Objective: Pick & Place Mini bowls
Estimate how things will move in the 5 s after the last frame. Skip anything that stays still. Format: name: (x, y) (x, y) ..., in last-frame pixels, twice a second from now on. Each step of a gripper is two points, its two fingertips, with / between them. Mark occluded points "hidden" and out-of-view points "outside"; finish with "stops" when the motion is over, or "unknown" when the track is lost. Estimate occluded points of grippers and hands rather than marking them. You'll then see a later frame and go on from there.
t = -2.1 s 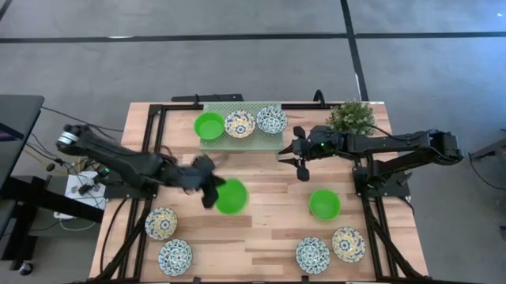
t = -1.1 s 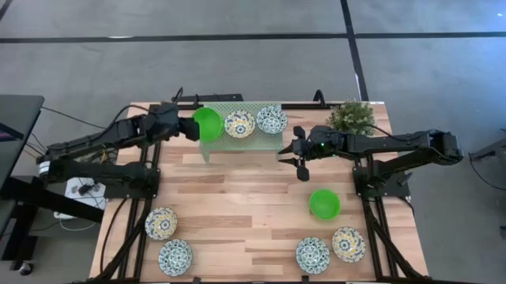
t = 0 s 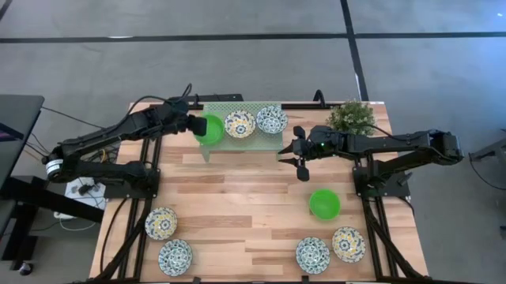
yellow patterned bowl: (348, 245) (348, 245) (348, 245) (348, 245) (348, 245) (348, 245) (348, 245) (348, 245) (348, 245) (340, 247) (322, 235)
blue-and-white patterned bowl: (312, 255) (312, 255) (312, 255) (312, 255) (312, 255) (312, 255) (312, 255) (312, 255) (312, 255) (306, 257) (300, 258)
robot's left gripper: (196, 119)/(198, 119) (200, 118)/(202, 119) (208, 159)/(209, 160) (207, 195)/(207, 197) (221, 188)/(222, 192) (223, 188)/(224, 191) (224, 185)/(225, 188) stops
robot's right gripper: (278, 160)/(278, 154) (278, 160)/(278, 154) (276, 157)/(275, 150) (276, 162)/(276, 156) (297, 191)/(296, 185) (327, 216)/(327, 210) (347, 228)/(347, 221) (347, 233)/(347, 226) (345, 232)/(346, 227) (343, 230)/(343, 230) (328, 230)/(328, 230)

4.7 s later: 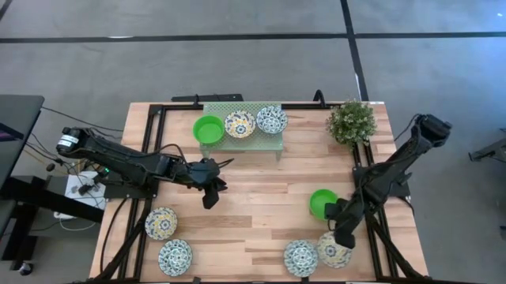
yellow patterned bowl: (334, 249) (314, 225) (293, 200) (264, 145) (251, 129) (246, 126) (243, 125) stops
robot's left gripper: (226, 185)/(227, 188) (226, 185)/(227, 188) (227, 185)/(228, 188) (226, 182)/(227, 186) (223, 169)/(224, 173) (223, 169)/(224, 173) (223, 169)/(224, 173) (223, 169)/(224, 173) (223, 169)/(224, 173) (223, 169)/(224, 173) (222, 174)/(222, 178)
robot's right gripper: (335, 235)/(335, 235) (326, 224)/(326, 224) (293, 184)/(293, 183) (274, 130)/(274, 130) (259, 110)/(259, 109) (251, 111)/(251, 110) (249, 113)/(249, 113) (247, 114)/(247, 113) (246, 114)/(247, 110) (254, 119)/(255, 115) (269, 152)/(269, 147)

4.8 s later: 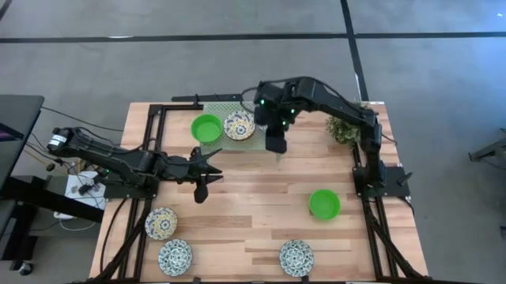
blue-and-white patterned bowl: (296, 258) (296, 258) (296, 258) (296, 258) (296, 258) (296, 251) (296, 244) (296, 237) (284, 170) (275, 116) (273, 117)
robot's right gripper: (267, 140)/(267, 136) (280, 161)/(279, 156) (300, 188)/(299, 183) (299, 217)/(298, 213) (297, 238)/(298, 233) (301, 248)/(300, 244) (297, 242)/(297, 241) (294, 225)/(294, 224) (280, 155)/(280, 155) (291, 106)/(291, 105) (283, 107)/(283, 107)

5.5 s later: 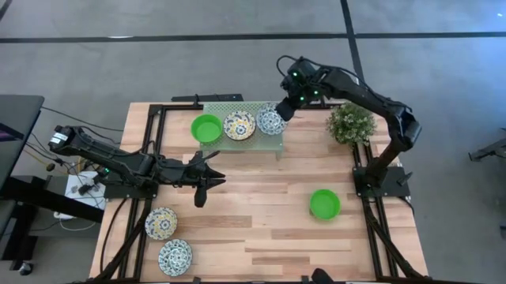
robot's left gripper: (225, 177)/(226, 181) (225, 177)/(226, 181) (225, 177)/(226, 181) (225, 177)/(226, 181) (225, 177)/(226, 181) (225, 177)/(226, 181) (226, 176)/(226, 180) (227, 164)/(228, 169) (215, 179)/(216, 187) (167, 205)/(167, 212) (165, 202)/(165, 209)
robot's right gripper: (280, 109)/(280, 109) (280, 112)/(281, 111) (280, 111)/(281, 109) (280, 112)/(282, 110) (277, 108)/(278, 106) (277, 102)/(278, 100) (271, 106)/(271, 103) (288, 143)/(288, 143) (291, 149)/(291, 149) stops

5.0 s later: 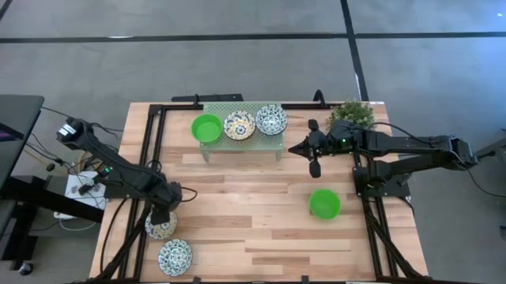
yellow patterned bowl: (161, 223) (169, 220) (195, 201) (225, 164) (236, 131) (238, 123) stops
robot's left gripper: (165, 202)/(165, 209) (167, 211)/(167, 211) (189, 189)/(189, 189) (224, 156)/(224, 156) (225, 122)/(225, 122) (228, 121)/(228, 121) (222, 125)/(223, 125) (221, 123)/(223, 123) (221, 120)/(224, 120) (219, 115)/(223, 115) (221, 139)/(223, 141)

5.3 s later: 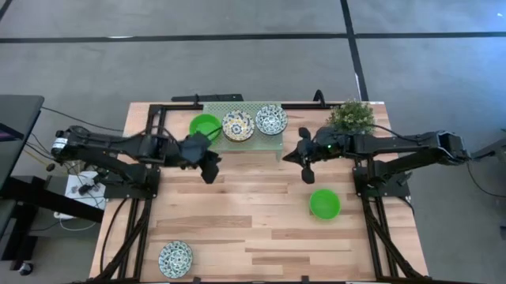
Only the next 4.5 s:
green plastic bowl: (324, 204) (324, 204) (324, 204) (325, 204) (320, 203) (314, 202) (289, 196) (271, 201) (266, 202) (265, 202)
robot's left gripper: (219, 155)/(221, 159) (217, 164)/(220, 168) (218, 164)/(221, 167) (219, 163)/(222, 167) (220, 163)/(222, 167) (221, 163)/(224, 167) (244, 187)/(243, 193) (259, 200)/(256, 208) (257, 208)/(254, 215) (256, 208)/(253, 213)
robot's right gripper: (282, 159)/(282, 159) (281, 167)/(281, 164) (316, 182)/(316, 174) (326, 188)/(328, 182) (325, 192)/(326, 186) (320, 192)/(320, 191) (291, 184)/(292, 184) (276, 189)/(276, 189) (268, 190)/(268, 190) (268, 189)/(268, 188)

